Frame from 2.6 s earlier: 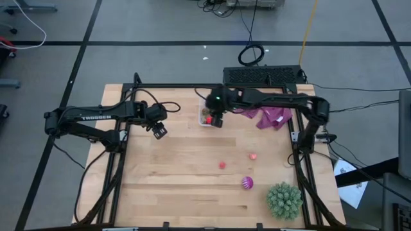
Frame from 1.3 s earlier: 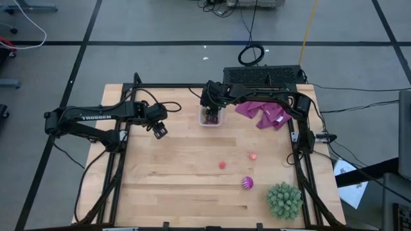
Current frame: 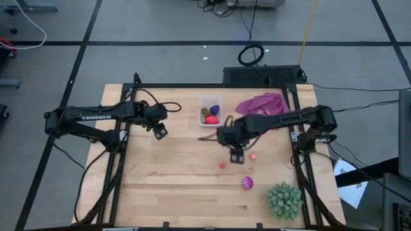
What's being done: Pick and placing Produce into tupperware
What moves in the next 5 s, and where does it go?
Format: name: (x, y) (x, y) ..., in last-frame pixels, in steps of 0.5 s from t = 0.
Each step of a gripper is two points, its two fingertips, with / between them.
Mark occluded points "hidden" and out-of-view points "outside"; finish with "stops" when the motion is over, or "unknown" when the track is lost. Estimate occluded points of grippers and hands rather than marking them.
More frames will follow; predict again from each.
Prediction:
small pink round fruit: (253, 156) (253, 176) (254, 196) (254, 216) (253, 212) stops
robot's left gripper: (158, 119)/(163, 126) (160, 121)/(164, 128) (160, 121)/(165, 128) (160, 121)/(165, 128) (160, 121)/(165, 128) (160, 121)/(165, 128) (178, 138)/(181, 146) (196, 173)/(194, 184) (223, 192)/(220, 204) (242, 202)/(239, 213) (251, 205)/(249, 216)
robot's right gripper: (235, 150)/(236, 142) (255, 154)/(257, 146) (255, 154)/(257, 147) (251, 149)/(252, 142) (246, 144)/(249, 137) (248, 162)/(250, 155) (252, 182)/(252, 175) (250, 162)/(249, 154) (253, 149)/(253, 140) (254, 144)/(253, 135) (256, 143)/(254, 133)

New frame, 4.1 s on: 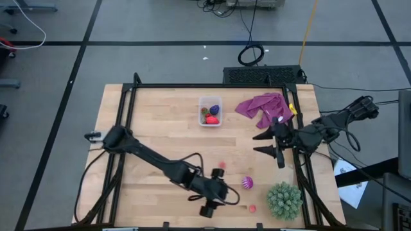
robot's left gripper: (228, 194)/(224, 206) (244, 203)/(241, 214) (252, 205)/(249, 216) (253, 207)/(250, 218) (254, 207)/(251, 218) (233, 169)/(233, 180) (210, 149)/(212, 160) (210, 144)/(212, 155) stops
robot's right gripper: (254, 148)/(253, 139) (255, 144)/(254, 134) (256, 143)/(255, 133) (256, 142)/(255, 132) (256, 142)/(255, 131) (255, 167)/(251, 156) (251, 206)/(247, 197) (256, 222)/(252, 213) (253, 227)/(251, 218) (254, 230)/(254, 221) (252, 224)/(253, 218)

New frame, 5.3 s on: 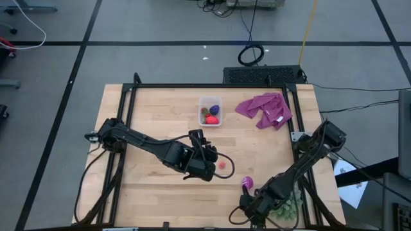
robot's right gripper: (254, 226)/(254, 219) (252, 224)/(253, 217) (253, 224)/(254, 217) (252, 225)/(253, 218) (251, 223)/(252, 217) (251, 220)/(252, 214) (252, 216)/(253, 210) (256, 201)/(257, 195) (258, 189)/(259, 183) (263, 184)/(265, 178) (266, 189)/(267, 183)

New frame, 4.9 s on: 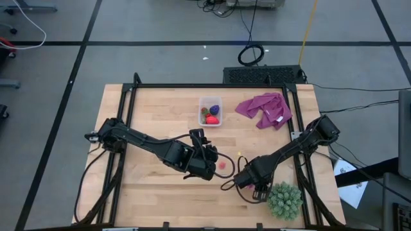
robot's left gripper: (211, 141)/(212, 152) (211, 141)/(212, 152) (211, 141)/(212, 152) (211, 141)/(212, 152) (211, 141)/(212, 152) (211, 140)/(212, 151) (211, 138)/(212, 149) (209, 129)/(211, 139) (206, 121)/(208, 131) (194, 103)/(195, 112) (197, 98)/(198, 108)
robot's right gripper: (266, 188)/(267, 182) (264, 189)/(265, 183) (265, 190)/(266, 184) (267, 191)/(268, 185) (265, 184)/(267, 179) (269, 181)/(271, 175) (270, 178)/(272, 172) (266, 166)/(268, 160) (266, 155)/(268, 150) (271, 153)/(272, 148) (274, 162)/(277, 157)

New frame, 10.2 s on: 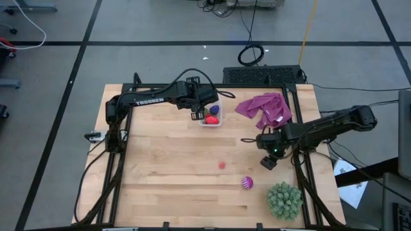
robot's left gripper: (199, 92)/(200, 102) (199, 92)/(200, 102) (199, 92)/(200, 102) (199, 92)/(200, 102) (195, 85)/(196, 95) (173, 66)/(178, 76) (161, 58)/(166, 68) stops
robot's right gripper: (268, 168)/(273, 163) (266, 163)/(271, 158) (266, 164)/(270, 159) (265, 164)/(269, 159) (262, 163)/(264, 160) (237, 144)/(238, 141) (211, 120)/(212, 116) (211, 115)/(212, 111) (210, 116)/(211, 112) (211, 120)/(212, 117) (211, 120)/(212, 116)

